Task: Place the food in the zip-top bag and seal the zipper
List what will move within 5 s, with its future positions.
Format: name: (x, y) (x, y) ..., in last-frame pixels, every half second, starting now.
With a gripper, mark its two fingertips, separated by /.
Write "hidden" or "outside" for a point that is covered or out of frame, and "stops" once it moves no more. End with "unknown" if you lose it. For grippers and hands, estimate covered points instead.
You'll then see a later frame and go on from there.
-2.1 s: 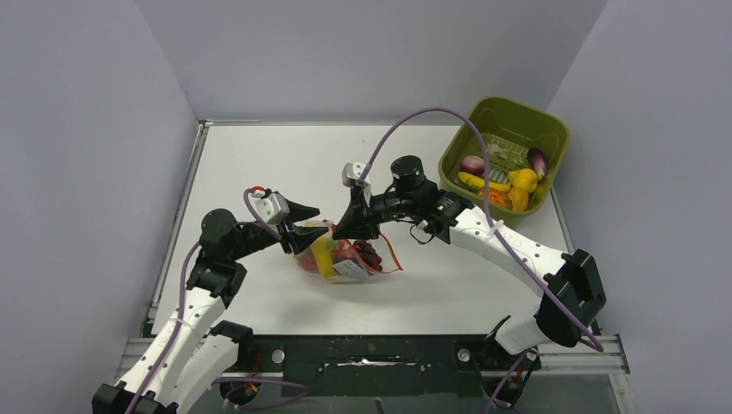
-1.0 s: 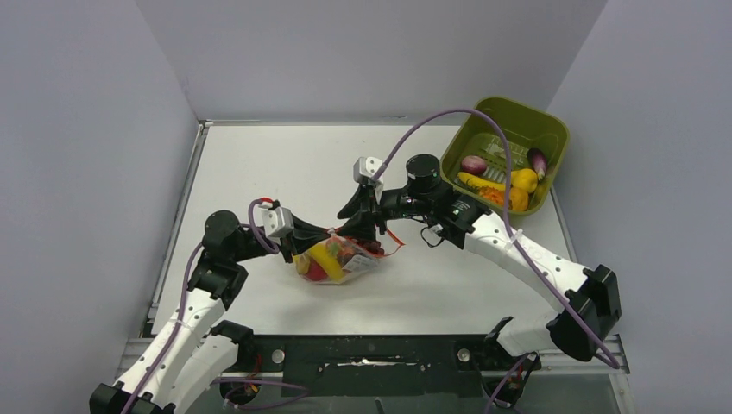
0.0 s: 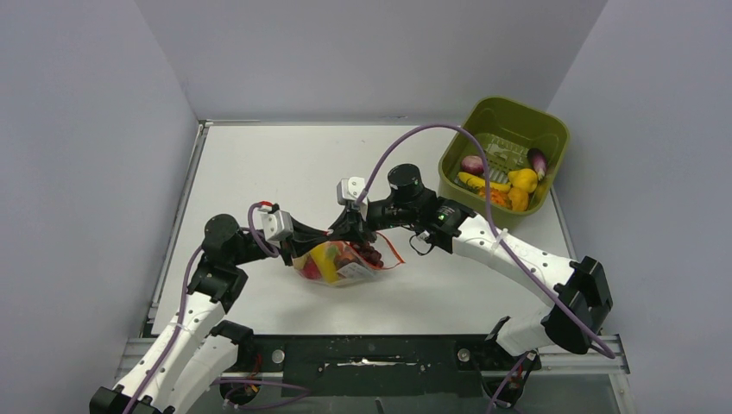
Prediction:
clear zip-top bag of toy food: (343, 261) (343, 261) (343, 262) (343, 262) (343, 261) (343, 262) (342, 262) (343, 260) (351, 255) (360, 250) (361, 245)
robot's left gripper: (330, 235)/(330, 235) (329, 237)/(329, 237) (329, 238)/(329, 238) (329, 237)/(329, 237) (334, 228)/(336, 233) (333, 226)/(335, 232) (333, 232)/(333, 232) (329, 229)/(329, 229) (323, 223)/(323, 223) (312, 211)/(312, 211) (319, 214)/(328, 235)
robot's right gripper: (328, 235)/(328, 234) (329, 237)/(329, 235) (331, 238)/(331, 236) (339, 238)/(339, 236) (345, 239)/(346, 237) (343, 241)/(343, 239) (343, 241)/(343, 239) (349, 240)/(349, 238) (362, 233)/(362, 231) (372, 225)/(372, 223) (375, 227)/(376, 226)

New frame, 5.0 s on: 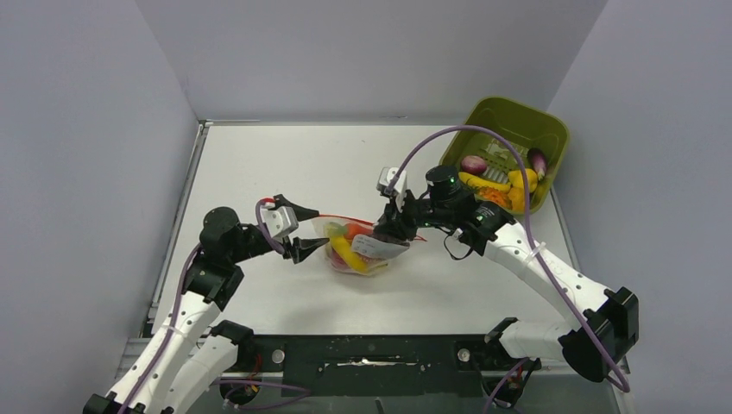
clear zip-top bag of toy food: (361, 245) (361, 250) (360, 254) (356, 260) (358, 251) (355, 248) (340, 250) (345, 237) (355, 239) (332, 224) (315, 220)
robot's left gripper: (320, 214)/(328, 236) (329, 208)/(336, 230) (337, 229)/(337, 229) (332, 230)/(332, 230) (329, 228)/(329, 228) (325, 226)/(325, 226) (320, 222)/(320, 222) (329, 209)/(329, 209) (345, 212)/(345, 212) (304, 191)/(304, 191) (273, 186)/(281, 185)
robot's right gripper: (375, 227)/(376, 225) (367, 232)/(368, 230) (362, 238)/(362, 236) (366, 234)/(366, 232) (391, 227)/(392, 225) (417, 213)/(418, 212) (424, 209)/(426, 207) (424, 202)/(444, 185) (426, 198)/(458, 178) (424, 199)/(456, 183) (417, 200)/(449, 188)

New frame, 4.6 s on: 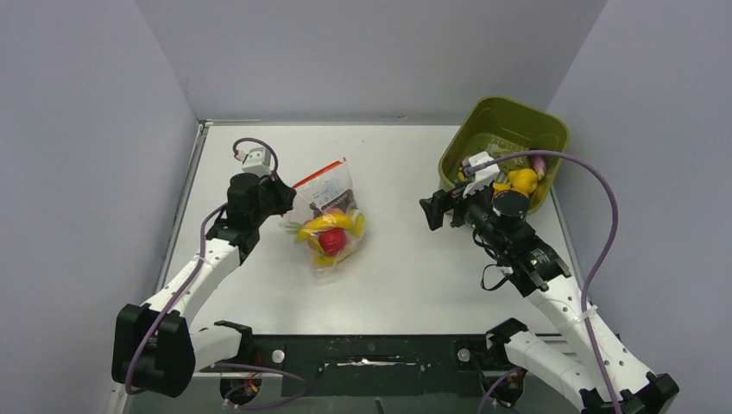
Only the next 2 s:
clear zip-top bag of toy food: (326, 221) (312, 219) (303, 218) stops
robot's left gripper: (294, 191)/(294, 191) (267, 185)/(278, 182) (263, 186)/(285, 181) (274, 187)/(293, 183) (276, 188)/(295, 185)
robot's right gripper: (423, 199)/(455, 184) (415, 199)/(446, 189) (413, 187)/(444, 190) (423, 179)/(454, 186) (428, 175)/(460, 182)

